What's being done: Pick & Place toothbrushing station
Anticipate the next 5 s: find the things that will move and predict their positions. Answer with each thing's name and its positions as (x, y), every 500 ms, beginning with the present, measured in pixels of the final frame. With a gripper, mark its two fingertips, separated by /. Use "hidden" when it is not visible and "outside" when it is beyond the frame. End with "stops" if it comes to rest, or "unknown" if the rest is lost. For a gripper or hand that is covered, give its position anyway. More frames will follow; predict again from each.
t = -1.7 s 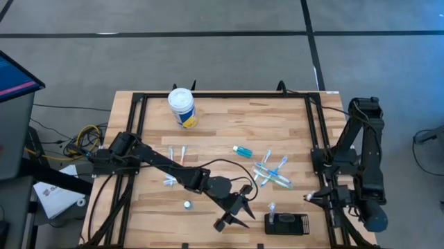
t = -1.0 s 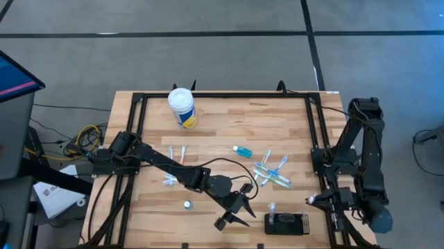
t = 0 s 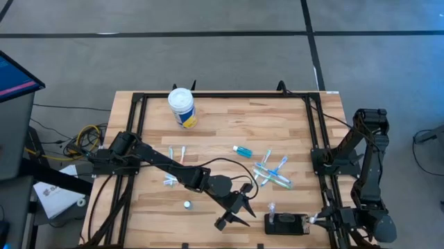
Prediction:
robot's right gripper: (307, 221)/(307, 220) (304, 223)/(303, 223) (302, 225)/(302, 225) (302, 225)/(302, 225) (302, 228)/(302, 225) (304, 230)/(303, 226) (303, 229)/(302, 225) (302, 228)/(301, 224) (303, 232)/(301, 222) (305, 231)/(303, 223) (304, 222)/(302, 215)

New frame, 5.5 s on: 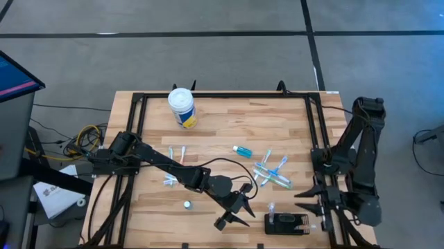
blue and white toothbrush: (273, 173) (273, 173) (273, 173) (273, 173) (273, 173) (273, 173) (272, 173) (271, 173) (270, 172) (267, 166) (273, 164)
robot's right gripper: (296, 204)/(295, 197) (283, 179)/(283, 174) (277, 169)/(278, 164) (274, 164)/(276, 161) (268, 166)/(271, 162) (262, 168)/(264, 164) (263, 169)/(264, 165) (263, 168)/(263, 168) (258, 167)/(258, 167) (261, 161)/(261, 161) (271, 161)/(271, 161)

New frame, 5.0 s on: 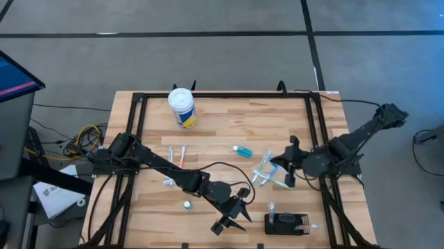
blue and white toothbrush: (273, 164) (286, 170) (300, 180) (310, 193) (315, 203) (315, 209) (314, 214) (313, 221) (312, 227) stops
robot's left gripper: (251, 222)/(246, 230) (254, 215)/(249, 223) stops
robot's right gripper: (271, 161)/(271, 161) (286, 168)/(286, 168) (300, 180)/(300, 180) (310, 193)/(310, 193) (315, 204)/(315, 204) (316, 209)/(316, 209) (315, 217)/(315, 217) (313, 226)/(313, 226) (314, 228)/(314, 228) (312, 230)/(312, 230) (309, 226)/(309, 226)

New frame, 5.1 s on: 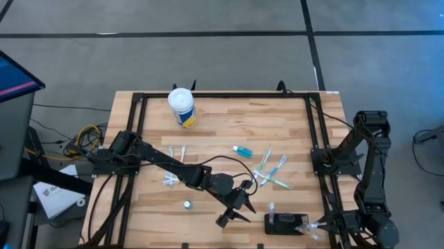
robot's right gripper: (309, 225)/(309, 225) (307, 226)/(307, 226) (304, 223)/(304, 223) (303, 221)/(303, 221) (303, 222)/(303, 222) (306, 224)/(305, 220) (309, 223)/(307, 217) (307, 226)/(306, 221) (309, 227)/(307, 221) (309, 227)/(307, 221) (310, 224)/(306, 210)

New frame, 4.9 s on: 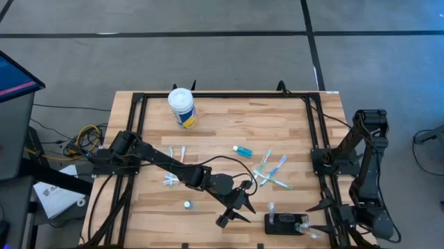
green and white toothbrush: (273, 180) (273, 180) (273, 180) (273, 180) (273, 180) (273, 180) (273, 180) (273, 180) (273, 180) (273, 180) (287, 183)
robot's right gripper: (309, 226)/(306, 212) (309, 204)/(307, 194) (298, 190)/(296, 181) (285, 173)/(286, 167) (281, 165)/(283, 161) (286, 160)/(290, 158) (286, 160)/(293, 157) (283, 162)/(292, 160) (276, 164)/(285, 162) (276, 163)/(284, 162) (277, 161)/(278, 161)

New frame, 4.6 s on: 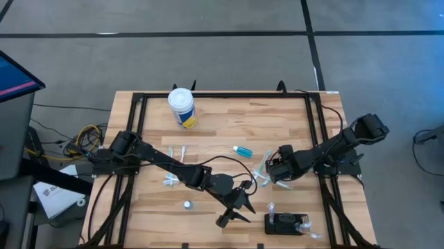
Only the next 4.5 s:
blue and white toothbrush: (275, 171) (277, 169) (275, 165) (274, 157) (273, 145) (272, 136) (277, 147) (284, 164) (291, 182) (299, 192)
green and white toothbrush: (273, 181) (290, 183) (287, 179) (284, 176) (282, 173) (279, 177) stops
robot's right gripper: (276, 162)/(283, 162) (276, 160)/(277, 160) (274, 155)/(274, 155) (272, 146)/(272, 146) (272, 136)/(272, 136) (272, 126)/(272, 126) (276, 139)/(276, 139) (285, 161)/(285, 161) (292, 180)/(292, 180) (299, 189)/(299, 189)

